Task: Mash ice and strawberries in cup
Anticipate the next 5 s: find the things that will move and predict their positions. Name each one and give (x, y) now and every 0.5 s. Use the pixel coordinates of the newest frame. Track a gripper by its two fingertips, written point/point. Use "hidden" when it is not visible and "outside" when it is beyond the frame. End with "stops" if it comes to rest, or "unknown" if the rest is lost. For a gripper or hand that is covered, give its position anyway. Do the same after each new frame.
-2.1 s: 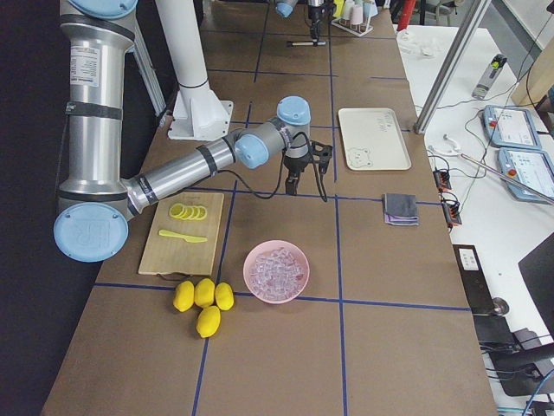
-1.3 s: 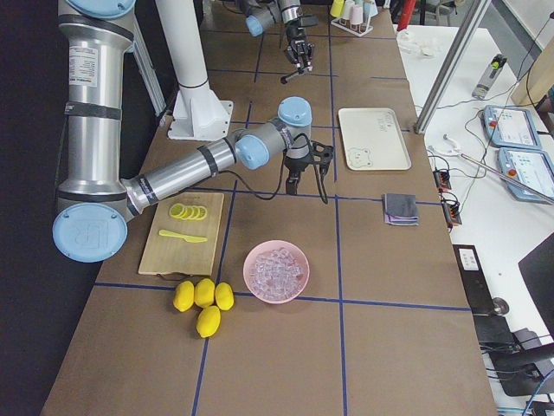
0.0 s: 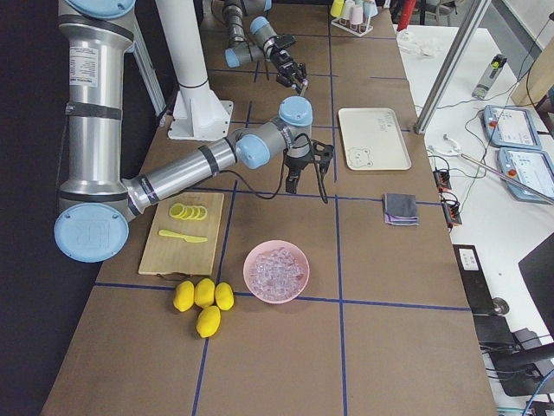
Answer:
metal muddler with black tip: (302, 93) (302, 93) (300, 95) (295, 98) (296, 91) (301, 78) (306, 65) (305, 53) (305, 40) stops
robot's left gripper: (308, 88)/(302, 91) (309, 87)/(304, 90) (306, 91)/(301, 95) (302, 94)/(297, 98) (301, 86)/(296, 89) (308, 70)/(303, 73) (319, 61)/(315, 65) (319, 53)/(316, 56) (317, 34)/(316, 37) (312, 34)/(312, 38) (310, 38)/(310, 41)

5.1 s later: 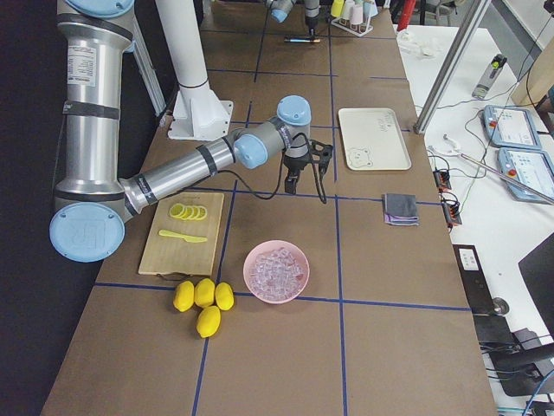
robot's left gripper: (310, 39)/(310, 42) (311, 41)/(311, 44) (311, 41)/(311, 45) (311, 37)/(310, 46) (315, 23)/(313, 31) outside/(315, 6) outside outside outside stops
robot's right gripper: (300, 170)/(293, 192) (300, 169)/(293, 191) (300, 169)/(293, 191) (300, 169)/(293, 191) (305, 184)/(299, 207) (298, 215)/(296, 242) (283, 241)/(282, 270) stops

